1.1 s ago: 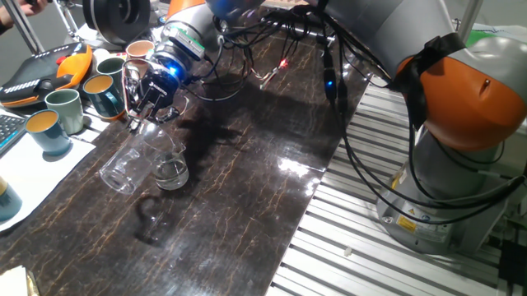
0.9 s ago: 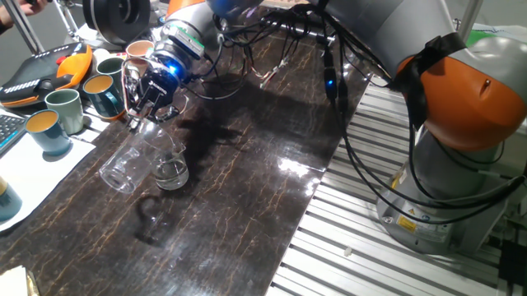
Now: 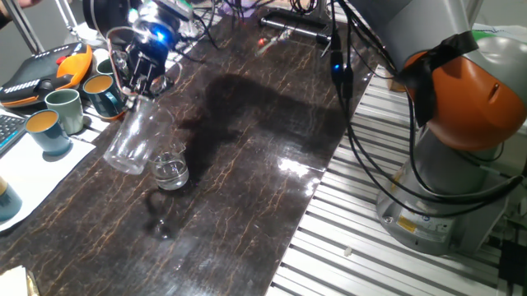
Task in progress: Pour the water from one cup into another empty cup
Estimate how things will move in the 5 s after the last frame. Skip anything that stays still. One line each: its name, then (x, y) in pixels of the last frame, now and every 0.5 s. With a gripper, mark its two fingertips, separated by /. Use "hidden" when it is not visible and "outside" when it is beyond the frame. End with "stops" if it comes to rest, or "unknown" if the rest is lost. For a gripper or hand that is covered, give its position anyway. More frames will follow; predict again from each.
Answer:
clear plastic cup with handle: (137, 136) (146, 123) (156, 110) (168, 102) (176, 99) (183, 97) (190, 97) (194, 98) (196, 103) (198, 108) (198, 111)
gripper: (129, 111)/(131, 112) (134, 97)/(136, 97) (142, 87)/(143, 87) (153, 80)/(155, 80) (163, 79)/(164, 79) (169, 82)/(170, 81) (177, 85)/(178, 85) (182, 90)/(183, 90) (186, 98)/(187, 97) (187, 105)/(188, 104) (188, 109)/(188, 108)

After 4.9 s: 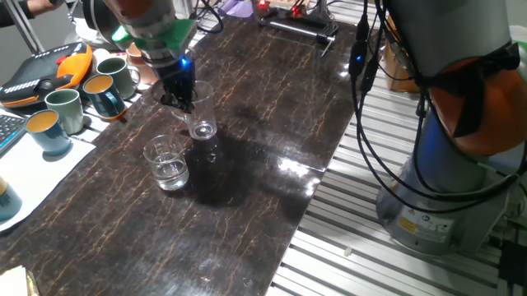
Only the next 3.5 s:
gripper: (188, 108)/(188, 107) (188, 112)/(189, 111) (189, 114)/(189, 113) (188, 115)/(189, 114) (187, 115)/(189, 113) (182, 117)/(189, 105) (172, 108)/(180, 97) (167, 95)/(167, 95)

